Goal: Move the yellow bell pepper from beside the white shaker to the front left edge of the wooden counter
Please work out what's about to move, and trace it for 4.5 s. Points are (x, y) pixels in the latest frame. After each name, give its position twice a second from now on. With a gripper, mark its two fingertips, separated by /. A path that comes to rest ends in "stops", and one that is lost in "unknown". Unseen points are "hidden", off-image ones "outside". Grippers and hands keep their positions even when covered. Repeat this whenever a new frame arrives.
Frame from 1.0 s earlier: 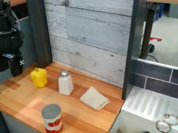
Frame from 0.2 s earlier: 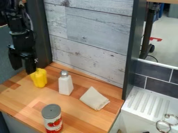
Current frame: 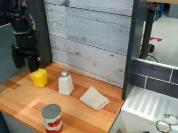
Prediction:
yellow bell pepper: (39, 78) (39, 78) (39, 78) (39, 78) (40, 79) (27, 84) (15, 93) (10, 97) stops
black robot gripper: (20, 67)/(34, 71) (24, 67)/(37, 70) (28, 69)/(42, 72) (32, 70)/(41, 72) (35, 71)/(38, 72) (21, 75)/(24, 76) (8, 84)/(11, 85) (4, 85)/(11, 87) (10, 76)/(23, 78) (26, 67)/(40, 72)

